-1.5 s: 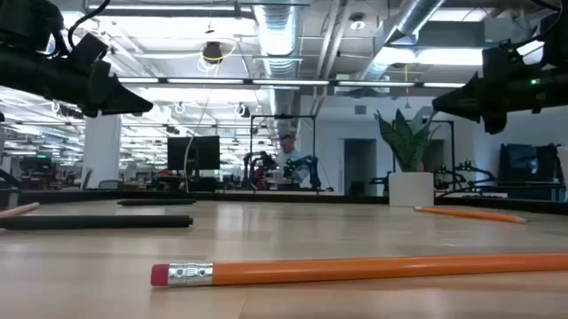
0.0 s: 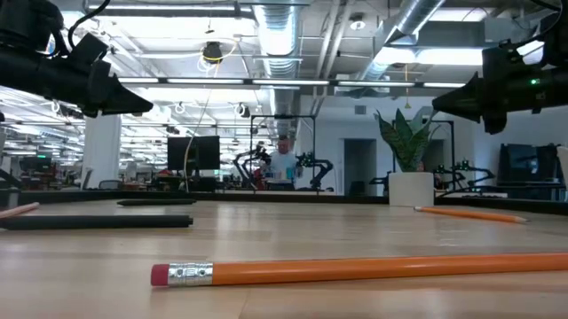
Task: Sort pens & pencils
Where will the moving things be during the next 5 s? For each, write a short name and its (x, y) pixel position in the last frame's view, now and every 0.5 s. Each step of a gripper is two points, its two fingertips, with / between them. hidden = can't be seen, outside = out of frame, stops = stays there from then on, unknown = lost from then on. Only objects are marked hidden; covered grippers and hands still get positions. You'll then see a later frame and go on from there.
robot's right gripper: (432, 103)/(434, 108) (432, 103)/(434, 108) (432, 103)/(434, 108) (432, 103)/(434, 107) (432, 103)/(434, 108) (432, 103)/(434, 108) (433, 91)/(434, 95) outside/(450, 7) outside/(453, 1) outside/(453, 6) (444, 29)/(444, 48)

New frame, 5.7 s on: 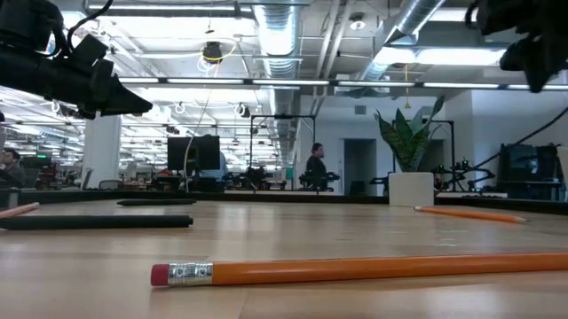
white plastic bin: (565, 177) (565, 177) (565, 177) (565, 177) (565, 177) (564, 177) (561, 175) (538, 137) (514, 99) (475, 82) (395, 122)
orange pencil: (471, 214) (471, 214) (471, 214) (471, 214) (471, 214) (471, 214) (471, 214) (466, 214) (461, 213) stops
robot's right gripper: (560, 72)/(539, 92) outside outside outside outside outside outside outside outside (466, 86)/(469, 88) (382, 109)/(384, 110)

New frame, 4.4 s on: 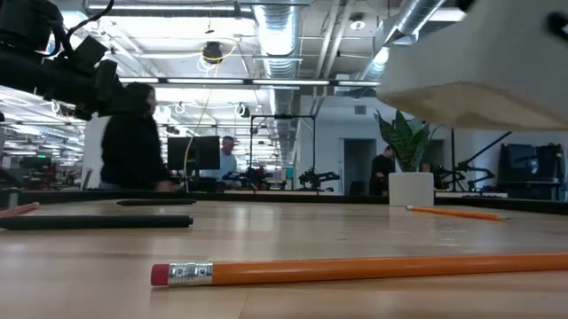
white plastic bin: (497, 71) (417, 111) (336, 151) (320, 166) (319, 174) (318, 183) (321, 184) (324, 183) stops
robot's right gripper: (500, 90)/(503, 91) (396, 96)/(398, 98) (349, 150)/(351, 151) (326, 169)/(328, 170) (333, 172)/(335, 173) (336, 174)/(341, 175) (341, 175)/(345, 176) (345, 170)/(348, 171) (350, 171)/(353, 171) stops

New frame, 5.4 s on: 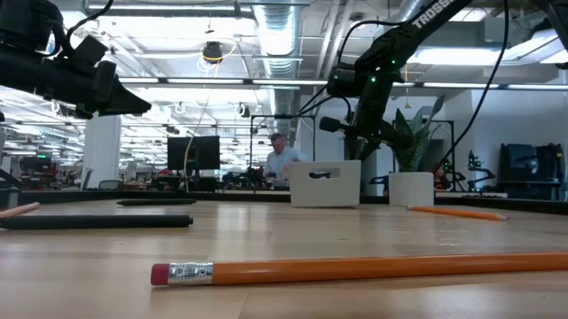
robot's left gripper: (147, 111)/(150, 110) (147, 111)/(150, 110) (147, 111)/(150, 110) (147, 112)/(150, 110) (153, 64)/(154, 59) (138, 12)/(138, 4) (140, 27)/(140, 9) (145, 38)/(143, 19) (113, 46)/(108, 26) (92, 55)/(86, 26) (81, 65)/(69, 38)
robot's right gripper: (349, 171)/(353, 172) (346, 170)/(356, 172) (344, 164)/(355, 167) (337, 103)/(345, 109) (341, 37)/(348, 46) (345, 44)/(352, 52) (367, 65)/(372, 71) (378, 65)/(383, 70) (392, 67)/(398, 72) (386, 78)/(391, 83) (387, 79)/(392, 84)

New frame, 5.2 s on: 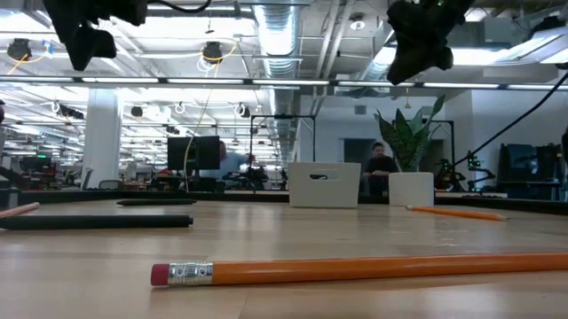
white plastic bin: (1, 155) (1, 155) (1, 155) (1, 155) (1, 155) (2, 155) (4, 158) (6, 165) (18, 157) (33, 144) (58, 92)
orange pencil: (16, 211) (16, 211) (16, 211) (16, 211) (16, 211) (16, 211) (16, 211) (20, 211) (31, 211) (44, 210) (47, 210)
black pen: (92, 222) (92, 222) (92, 222) (92, 222) (92, 222) (92, 222) (92, 222) (92, 222) (97, 222) (103, 222) (105, 222)
robot's left gripper: (78, 69)/(65, 45) (63, 66)/(52, 44) outside outside outside outside outside outside outside outside (25, 99)/(25, 99)

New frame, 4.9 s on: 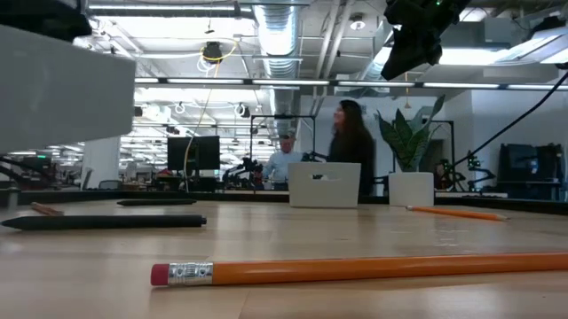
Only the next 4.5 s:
white plastic bin: (51, 90) (101, 101) (191, 109) (221, 140) (239, 173) (236, 179) (234, 179) (227, 180) (235, 179) (236, 180)
robot's left gripper: (12, 105)/(12, 105) (108, 104)/(108, 104) (188, 110)/(188, 110) (214, 154)/(214, 154) (224, 168)/(224, 168) (219, 178)/(219, 178) (216, 178)/(216, 178) (209, 189)/(209, 189) (218, 190)/(218, 190) (219, 190)/(219, 190)

